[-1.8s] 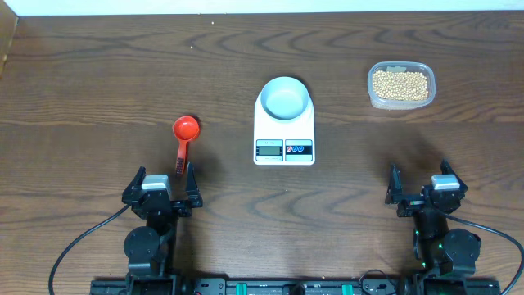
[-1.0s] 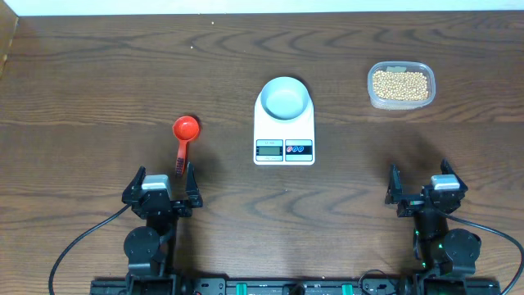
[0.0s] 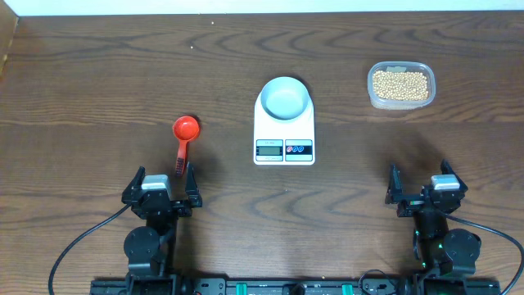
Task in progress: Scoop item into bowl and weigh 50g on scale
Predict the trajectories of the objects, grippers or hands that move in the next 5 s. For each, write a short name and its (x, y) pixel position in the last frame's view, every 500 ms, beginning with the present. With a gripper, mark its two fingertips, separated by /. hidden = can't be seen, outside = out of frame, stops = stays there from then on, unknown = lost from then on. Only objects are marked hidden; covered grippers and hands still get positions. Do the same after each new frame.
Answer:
red measuring scoop: (185, 141) (185, 141) (185, 141) (185, 141) (185, 141) (185, 141) (185, 141) (185, 141) (185, 141) (185, 133) (185, 112)
robot's left gripper: (145, 167)/(189, 166) (145, 167)/(189, 165) (145, 167)/(189, 165) (141, 159)/(186, 156) (141, 110)/(187, 110) (143, 105)/(180, 99) (160, 124)/(187, 121) (168, 130)/(185, 129) (170, 123)/(184, 123) (174, 124)/(181, 124) (176, 122)/(177, 122)

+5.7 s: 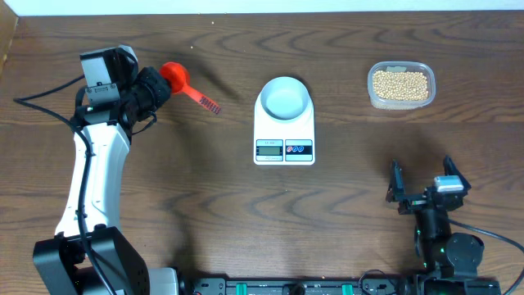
red measuring scoop: (184, 84) (207, 82) (231, 74) (241, 70) (265, 83) (276, 89) (285, 92) (296, 95) (307, 98) (325, 84) (349, 79)
robot's left gripper: (168, 82)/(169, 82) (196, 82)/(196, 82) (216, 71)/(217, 70) (226, 79)/(227, 78) (247, 90)/(248, 89) (262, 96)/(262, 95) (270, 99)/(271, 98) (268, 109)/(274, 100) (264, 113)/(276, 96) (260, 108)/(281, 100) (254, 106)/(282, 107)
robot's right gripper: (395, 162)/(443, 157) (383, 160)/(425, 151) (369, 97)/(404, 86) (313, 80)/(338, 68) (305, 85)/(325, 81) (291, 98)/(308, 96) (294, 97)/(302, 97) (297, 98)/(297, 98) (312, 101)/(312, 101) (337, 80)/(337, 80) (361, 82)/(361, 82)

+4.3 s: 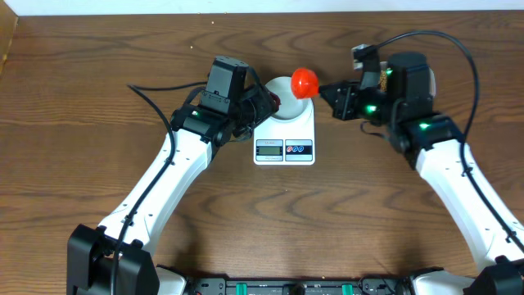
red measuring scoop: (314, 86) (338, 81) (378, 71) (410, 67) (417, 73) (419, 77) stops
robot's left gripper: (262, 110)/(278, 99) (257, 106)/(281, 103) (257, 110)/(285, 113) (282, 128)/(310, 139) (295, 145)/(321, 156) (297, 152)/(319, 161) (293, 149)/(315, 158) stops
robot's right gripper: (322, 89)/(322, 89) (352, 78)/(352, 78) (390, 74)/(390, 74) (420, 70)/(420, 70) (425, 77)/(425, 77) (425, 79)/(425, 79) stops

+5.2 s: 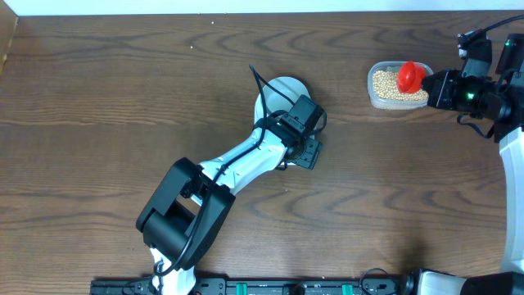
robot's left gripper: (292, 147)/(314, 156) (295, 135)/(320, 145) (296, 122)/(324, 133) (296, 125)/(324, 137) (297, 141)/(324, 153) (296, 150)/(320, 161) (295, 148)/(319, 160) stops

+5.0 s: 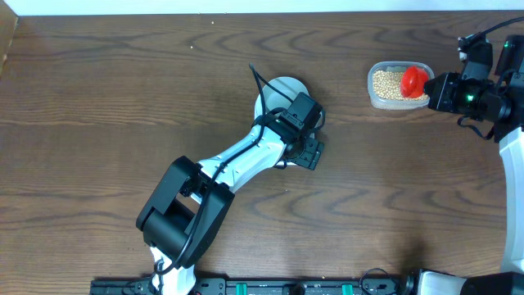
robot's left gripper: (291, 147)/(316, 158) (291, 148)/(316, 158) (293, 148)/(316, 160) (293, 146)/(321, 160) (286, 116)/(323, 133) (249, 115)/(285, 135) (242, 116)/(279, 135) (244, 141)/(280, 156) stops

